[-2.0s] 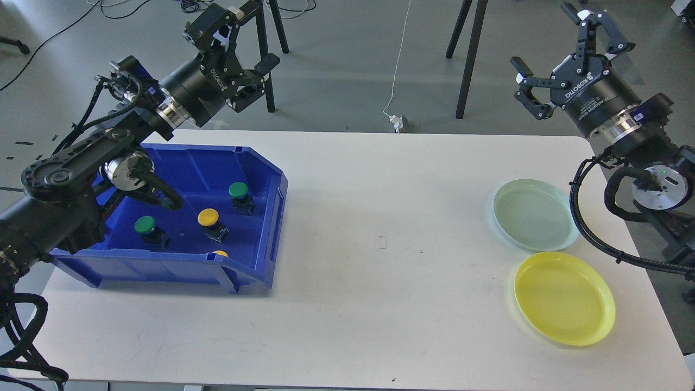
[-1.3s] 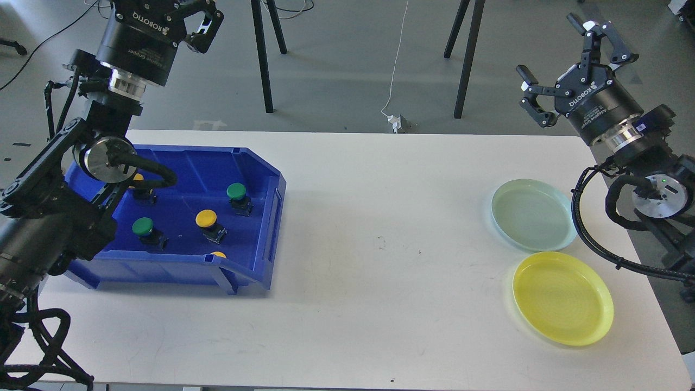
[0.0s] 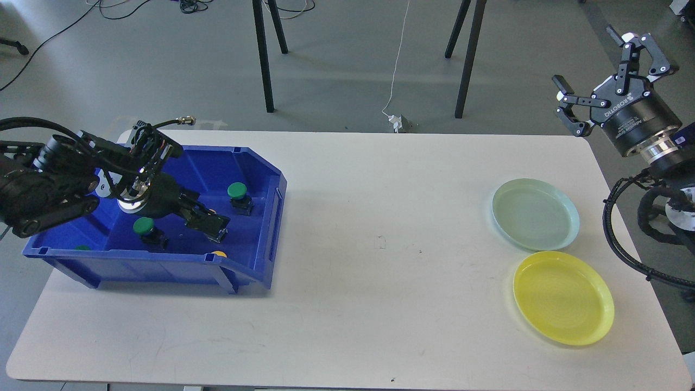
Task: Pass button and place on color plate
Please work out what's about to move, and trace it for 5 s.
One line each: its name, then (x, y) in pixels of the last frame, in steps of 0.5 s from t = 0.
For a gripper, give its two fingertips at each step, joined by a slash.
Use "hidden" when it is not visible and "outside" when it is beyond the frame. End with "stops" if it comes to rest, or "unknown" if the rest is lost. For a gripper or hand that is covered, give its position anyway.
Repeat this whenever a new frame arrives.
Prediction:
yellow push button: (213, 225) (213, 225) (213, 225) (216, 221) (219, 223) (220, 222) (220, 217) (223, 176) (362, 115) (383, 123) (383, 124)
robot's left gripper: (219, 220)/(190, 198) (222, 227)/(195, 207) (210, 228)/(199, 220) (201, 225)/(197, 222) (210, 232)/(186, 214) (222, 223)/(198, 206) (211, 215)/(210, 214) (206, 173)/(204, 172) (347, 113)/(345, 115) (362, 122)/(361, 125) (362, 123)/(360, 125)
robot's right gripper: (608, 28)/(558, 74) (609, 37)/(559, 82) (607, 47)/(559, 90) (613, 56)/(563, 98) (614, 58)/(564, 100) (616, 65)/(567, 105) (619, 70)/(569, 109) (656, 64)/(597, 99) (598, 92)/(549, 139) (471, 122)/(441, 169) (426, 102)/(401, 147)

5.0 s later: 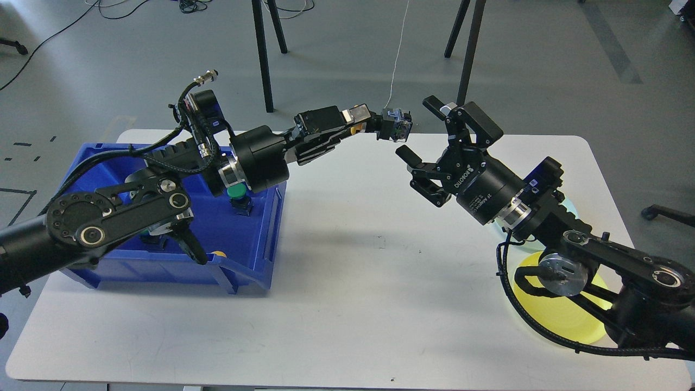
yellow push button: (383, 124) (383, 123) (381, 122) (376, 128) (449, 163) (579, 286) (588, 303) (581, 301) stops
robot's left gripper: (362, 123)/(360, 125) (361, 122)/(360, 125) (362, 122)/(360, 124) (359, 106)/(351, 126) (354, 97)/(346, 126) (357, 93)/(350, 124) (259, 130)/(237, 136) (138, 198)/(103, 184) (152, 224)/(119, 212) (153, 230)/(124, 220) (141, 225)/(141, 225)
robot's right gripper: (425, 102)/(400, 147) (388, 98)/(373, 130) (386, 101)/(377, 121) (378, 118)/(378, 119) (473, 133)/(473, 134) (594, 288)/(589, 292) (614, 294)/(573, 322) (646, 233)/(590, 256) outside/(644, 192) outside/(638, 200) outside/(638, 205)

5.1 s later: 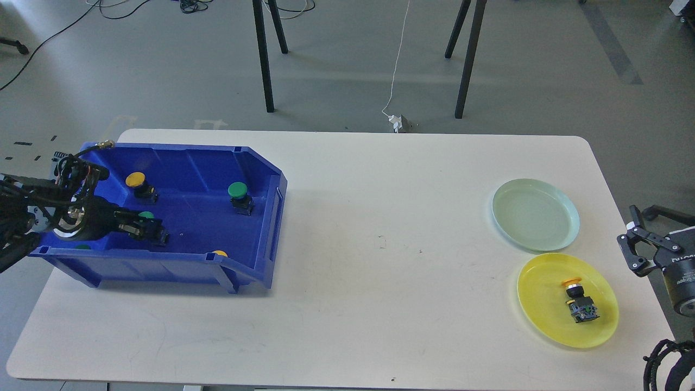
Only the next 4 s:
green push button: (153, 228) (220, 179) (297, 143) (343, 120) (343, 118) (342, 116) (364, 122) (462, 172) (531, 208)
robot's left gripper: (147, 219)/(147, 219) (259, 131)/(259, 132) (327, 119)/(327, 121) (328, 119)/(327, 120) (327, 118)/(326, 120) (328, 115)/(323, 129) (326, 109)/(318, 135) stops
robot's right gripper: outside/(638, 205) (604, 141)/(559, 178) (437, 109)/(417, 152) (378, 88)/(358, 133) (360, 88)/(346, 119) (338, 116)/(338, 116) (365, 115)/(365, 115) (517, 172)/(517, 172) (550, 192)/(517, 222)

